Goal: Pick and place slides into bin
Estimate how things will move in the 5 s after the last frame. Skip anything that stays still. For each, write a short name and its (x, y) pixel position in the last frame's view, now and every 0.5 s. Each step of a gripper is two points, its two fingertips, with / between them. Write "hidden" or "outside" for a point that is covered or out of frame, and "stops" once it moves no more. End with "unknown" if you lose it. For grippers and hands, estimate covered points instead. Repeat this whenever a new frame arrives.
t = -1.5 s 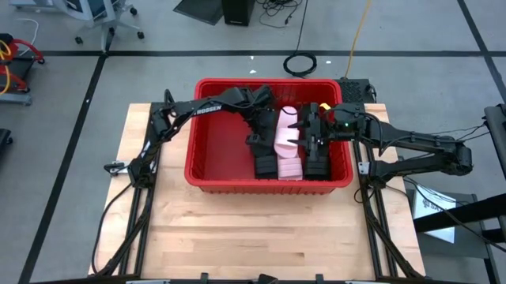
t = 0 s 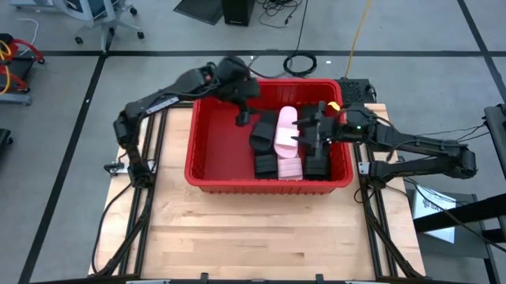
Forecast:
robot's left gripper: (261, 99)/(261, 112) (251, 110)/(250, 124) (256, 137)/(253, 153) (229, 140)/(227, 157) (211, 144)/(210, 160) (190, 145)/(188, 161) (176, 142)/(174, 159) (171, 144)/(170, 160) (168, 146)/(167, 162) (167, 149)/(166, 165) (173, 149)/(173, 165)
robot's right gripper: (291, 135)/(292, 122) (306, 130)/(306, 118) (312, 159)/(307, 147) (322, 164)/(317, 151) (324, 157)/(320, 144) (337, 155)/(332, 143) (357, 155)/(352, 142) (366, 157)/(360, 144) (364, 160)/(358, 147) (361, 161)/(355, 149) (345, 158)/(341, 147)

